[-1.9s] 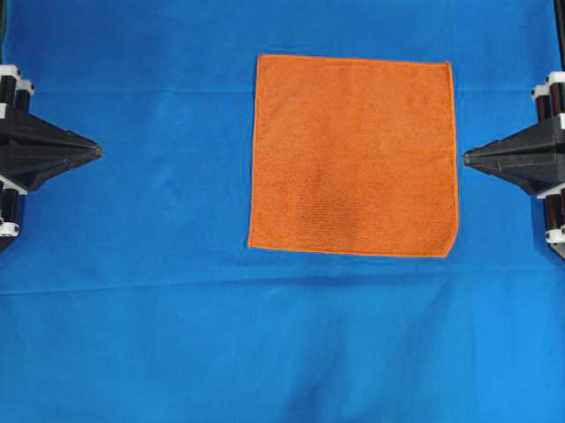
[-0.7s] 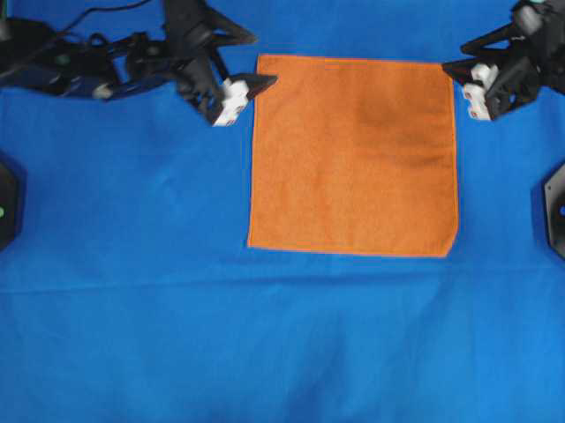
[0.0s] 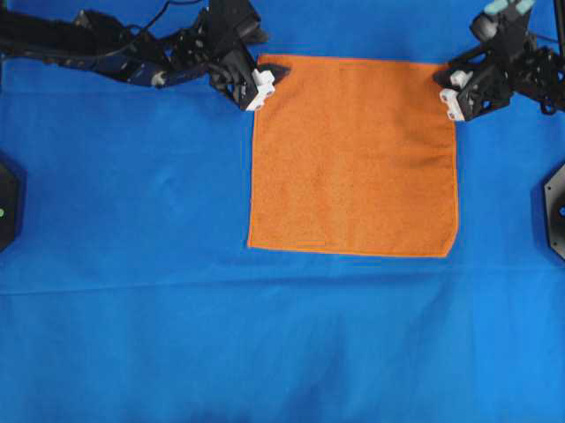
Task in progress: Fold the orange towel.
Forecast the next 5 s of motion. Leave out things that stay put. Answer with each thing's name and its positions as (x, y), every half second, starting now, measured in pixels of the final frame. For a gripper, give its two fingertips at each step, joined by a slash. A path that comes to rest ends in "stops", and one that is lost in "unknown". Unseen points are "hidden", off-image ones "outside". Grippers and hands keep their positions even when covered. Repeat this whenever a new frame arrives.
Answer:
orange towel: (355, 156) (353, 153) (353, 149) (353, 166) (353, 183) (353, 200) (352, 202) stops
robot's left gripper: (272, 36)/(294, 72) (283, 58)/(285, 61) (282, 50)/(284, 54) (282, 53)/(283, 56) (277, 108)/(278, 112) (270, 198)/(270, 202) (269, 217)/(269, 221) (268, 200)/(267, 241) (257, 163)/(256, 210) (262, 144)/(263, 190) (265, 123)/(271, 162)
robot's right gripper: (430, 80)/(459, 56) (439, 72)/(449, 62) (440, 59)/(451, 50) (444, 60)/(455, 50) (454, 116)/(463, 105) (459, 192)/(466, 179) (457, 226)/(462, 213) (448, 238)/(457, 214) (441, 223)/(454, 176) (441, 178)/(462, 134) (432, 173)/(455, 134)

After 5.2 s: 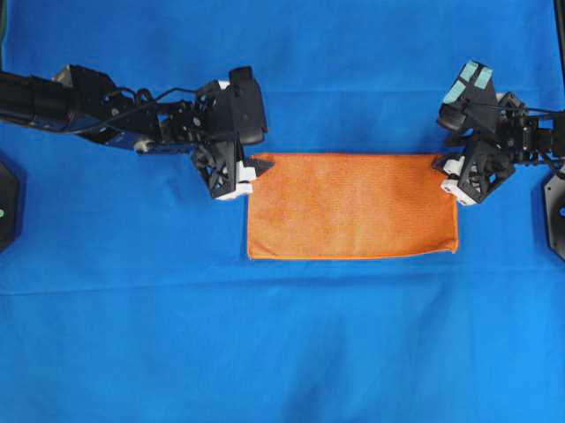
orange towel: (352, 206) (351, 202) (350, 190) (363, 156) (377, 152) (395, 139) (402, 137) (405, 136) (394, 139) (349, 141) (342, 144)
robot's left gripper: (270, 127)/(276, 166) (266, 156)/(267, 160) (269, 142)/(270, 146) (266, 119)/(267, 124) (288, 161)/(288, 165) (352, 212)/(351, 217) (382, 214)/(382, 219) (447, 217)/(446, 222) (411, 225)/(411, 230) (334, 226)/(334, 230) (333, 224)/(333, 233)
robot's right gripper: (429, 174)/(451, 136) (434, 162)/(441, 149) (436, 152)/(444, 138) (464, 120)/(473, 105) (458, 107)/(468, 93) (414, 35)/(425, 21) (369, 9)/outside (412, 15)/(423, 1) (371, 25)/(382, 11) (312, 31)/(320, 16) (309, 37)/(317, 22)

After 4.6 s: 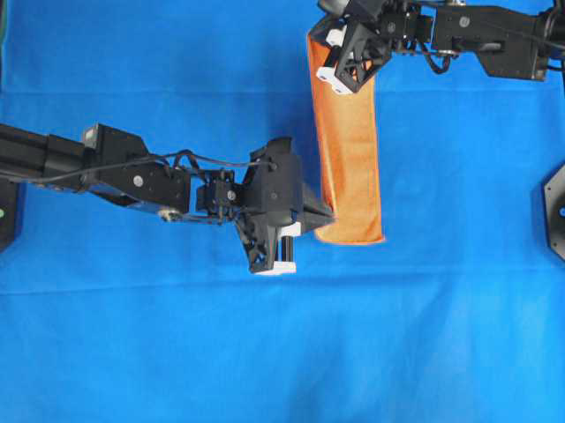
orange towel: (348, 141) (340, 145) (332, 149) (328, 148) (327, 148) (326, 147) (326, 146) (326, 146) (326, 145) (326, 140) (325, 127)
robot's left gripper: (333, 226)/(333, 231) (333, 223)/(332, 245) (315, 214)/(311, 260) (261, 177)/(259, 226) (217, 127)/(220, 176) (217, 120)/(220, 169) (270, 50)/(285, 95) (283, 30)/(303, 67) (288, 41)/(298, 58) (292, 52)/(295, 56) (292, 29)/(294, 33)
robot's right gripper: (311, 31)/(319, 16) (307, 42)/(320, 19) (307, 51)/(330, 7) (360, 50)/(386, 3) (422, 100)/(446, 50) (422, 104)/(446, 54) (390, 68)/(417, 23) (356, 71)/(381, 34) (355, 69)/(375, 41) (360, 64)/(368, 53) (363, 41)/(373, 29)

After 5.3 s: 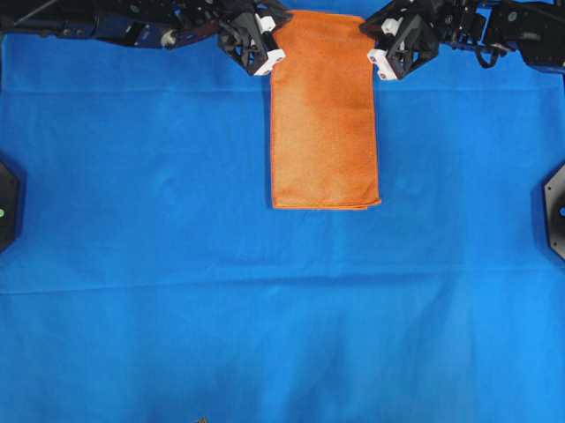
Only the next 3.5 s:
orange towel: (324, 110) (324, 128) (325, 146) (325, 161) stops
robot's left gripper: (292, 11)/(294, 16) (297, 32)/(298, 38) (281, 123)/(281, 129) (285, 178)/(285, 183) (284, 171)/(284, 191) (259, 145)/(259, 187) (160, 125)/(161, 173) (87, 132)/(87, 180)
robot's right gripper: (363, 31)/(373, 19) (372, 38)/(382, 25) (372, 122)/(379, 107) (371, 174)/(376, 160) (364, 190)/(374, 161) (372, 182)/(388, 134) (457, 146)/(475, 90) (481, 162)/(496, 108)

